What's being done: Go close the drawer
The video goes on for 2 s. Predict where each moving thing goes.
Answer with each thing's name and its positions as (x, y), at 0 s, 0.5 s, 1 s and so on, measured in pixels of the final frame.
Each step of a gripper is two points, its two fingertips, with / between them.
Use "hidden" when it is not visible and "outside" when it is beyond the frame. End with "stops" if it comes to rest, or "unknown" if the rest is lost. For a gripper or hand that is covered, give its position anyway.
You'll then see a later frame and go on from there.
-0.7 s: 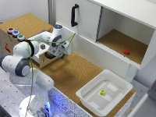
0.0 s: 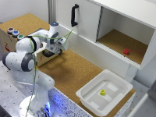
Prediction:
wooden drawer with black handle: (41, 49) (38, 46) (34, 44) (33, 42) (33, 42)
gripper: (59, 49)/(59, 49) (55, 46)/(55, 46) (51, 42)/(51, 42) (54, 44)/(54, 44) (58, 49)/(57, 49)

